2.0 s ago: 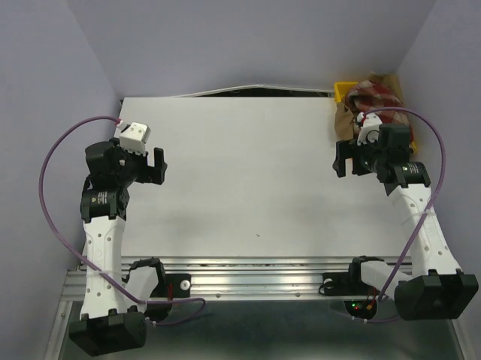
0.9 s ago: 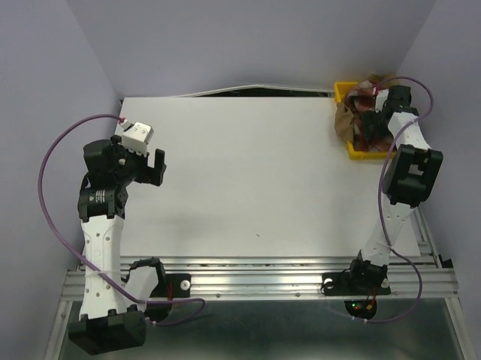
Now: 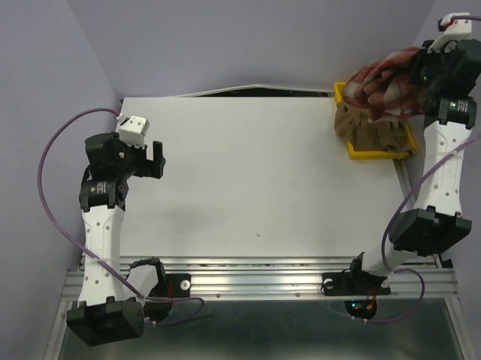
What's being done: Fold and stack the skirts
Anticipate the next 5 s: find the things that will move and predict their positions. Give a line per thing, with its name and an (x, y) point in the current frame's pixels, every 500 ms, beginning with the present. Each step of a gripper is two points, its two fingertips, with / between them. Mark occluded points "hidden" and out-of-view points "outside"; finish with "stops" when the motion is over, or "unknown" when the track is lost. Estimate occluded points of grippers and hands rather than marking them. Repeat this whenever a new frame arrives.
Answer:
red plaid skirt: (385, 85) (313, 96) (262, 184) (267, 185) (268, 185) (269, 186) (271, 196) (271, 200) (271, 200) (270, 197) (268, 193)
robot's left gripper: (138, 153)/(165, 159) (140, 140)/(166, 145) (163, 154)/(184, 167) (201, 169)/(215, 179) (227, 186)/(231, 188) (249, 158)/(249, 158) (260, 171)/(260, 171) (259, 181)/(259, 181) (254, 180)/(254, 182) (204, 166)/(211, 172) (207, 174)/(217, 175)
robot's right gripper: (412, 60)/(412, 60) (336, 79)/(336, 79) (276, 173)/(279, 172) (290, 193)/(295, 188) (293, 189)/(305, 178) (282, 158)/(295, 140) (269, 175)/(270, 151) (262, 183)/(261, 162) (256, 175)/(256, 175) (261, 156)/(261, 156) (266, 132)/(266, 132)

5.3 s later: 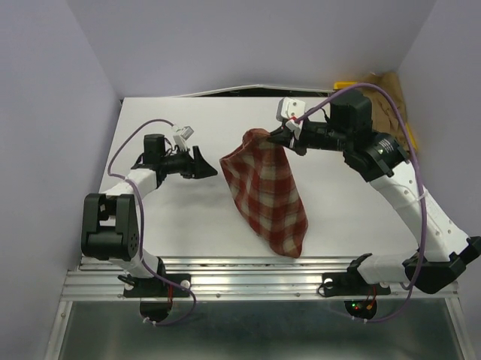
red plaid skirt: (267, 190) (267, 194) (259, 185) (249, 171) (247, 168) (247, 128) (241, 122) (238, 157) (238, 171) stops
robot's left gripper: (208, 170)/(217, 171) (219, 161)/(228, 165) (222, 177)/(222, 177) (182, 130)/(183, 131) (179, 149)/(179, 149) (186, 74)/(186, 74) (173, 81)/(175, 82) (181, 194)/(192, 214) (185, 182)/(194, 190) (192, 177)/(200, 182) (191, 176)/(198, 180)
robot's right gripper: (266, 135)/(266, 135) (268, 143)/(268, 143) (276, 140)/(276, 140) (287, 123)/(287, 123) (288, 126)/(288, 126) (299, 81)/(299, 81) (301, 82)/(302, 82) (309, 193)/(315, 167) (284, 179)/(289, 167) (264, 137)/(274, 129) (264, 135)/(266, 134)

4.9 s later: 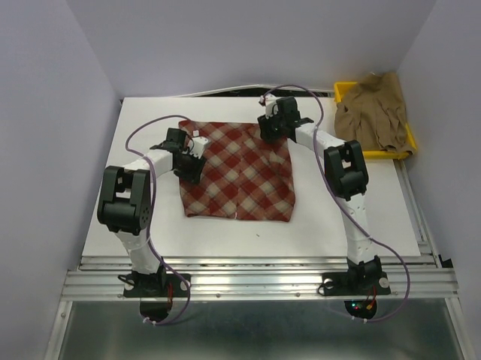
red plaid skirt: (238, 171) (237, 169) (236, 166) (236, 166) (234, 172) (233, 179) (233, 186) (241, 198) (249, 209) stops
robot's left gripper: (191, 177)/(199, 182) (191, 174)/(195, 176) (186, 169)/(191, 172) (180, 165)/(191, 171) (179, 186)/(188, 191) (185, 144)/(196, 150) (188, 180)/(197, 187) (205, 192)/(211, 200) (209, 167)/(215, 177) (205, 136)/(212, 141) (204, 145)/(212, 150)
robot's right gripper: (261, 136)/(268, 131) (273, 128)/(273, 128) (303, 131)/(318, 121) (288, 143)/(297, 136) (289, 173)/(295, 165) (267, 222)/(268, 211) (265, 196)/(270, 187) (282, 219)/(284, 211) (287, 164)/(292, 153) (294, 147)/(299, 140) (295, 153)/(299, 147)

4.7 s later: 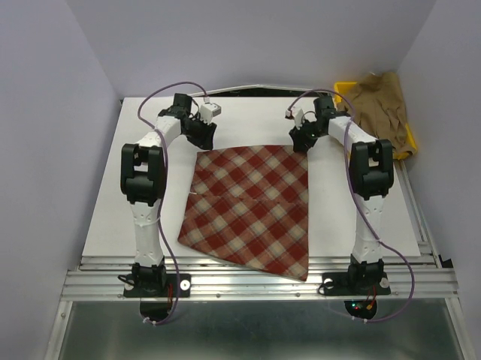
red plaid skirt: (249, 209) (249, 209) (249, 209) (255, 198) (254, 177) (255, 179) (258, 196) (259, 197) (259, 197) (259, 197) (257, 194)
robot's left gripper: (206, 143)/(213, 148) (205, 147)/(212, 152) (208, 152)/(210, 154) (208, 143)/(208, 143) (202, 123)/(202, 123) (198, 160)/(198, 160) (201, 207)/(205, 217) (204, 199)/(209, 209) (200, 206)/(205, 218) (199, 213)/(199, 216) (198, 198)/(198, 198)
robot's right gripper: (294, 151)/(299, 143) (296, 153)/(298, 149) (297, 150)/(297, 150) (299, 138)/(299, 138) (301, 106)/(301, 106) (306, 139)/(306, 139) (304, 207)/(306, 195) (303, 201)/(306, 187) (310, 219)/(311, 200) (311, 210)/(311, 208) (309, 181)/(309, 181)

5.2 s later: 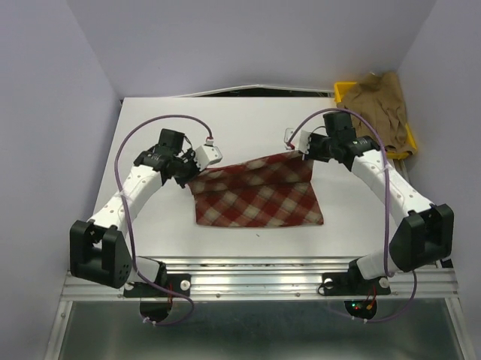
red plaid skirt: (256, 193) (260, 195) (262, 200) (262, 199) (255, 191) (239, 173) stops
robot's left gripper: (195, 178)/(195, 179) (206, 216)/(206, 217) (205, 212)/(208, 224) (209, 212)/(211, 223) (205, 224)/(205, 226) (210, 212)/(213, 223) (213, 199)/(218, 210) (210, 202)/(216, 212) (210, 202)/(217, 216) (211, 208)/(217, 222) (211, 218)/(212, 219)
robot's right gripper: (310, 151)/(310, 151) (323, 202)/(323, 201) (318, 205)/(320, 186) (309, 220)/(313, 204) (306, 195)/(308, 190) (291, 148)/(302, 137) (287, 161)/(298, 159) (285, 158)/(294, 161) (288, 160)/(288, 160) stops

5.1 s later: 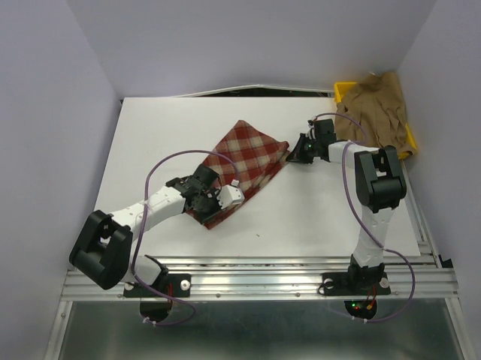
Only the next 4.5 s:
red plaid skirt: (237, 173) (236, 173) (236, 174) (235, 175) (236, 177) (237, 178) (237, 178) (244, 172) (254, 163) (254, 163)
robot's left gripper: (211, 218)/(211, 219) (210, 219)/(210, 220) (210, 221)/(210, 222) (210, 222)/(210, 224) (211, 224)/(211, 226) (232, 217)/(234, 229) (220, 176)/(231, 192) (199, 189)/(203, 192) (205, 181)/(215, 192) (216, 185)/(222, 205)
robot's right gripper: (289, 159)/(289, 159) (289, 158)/(289, 158) (289, 157)/(289, 157) (289, 157)/(289, 157) (289, 157)/(289, 157) (286, 148)/(292, 150) (278, 131)/(284, 132) (275, 154)/(279, 155) (270, 146)/(283, 148) (269, 186)/(282, 196)

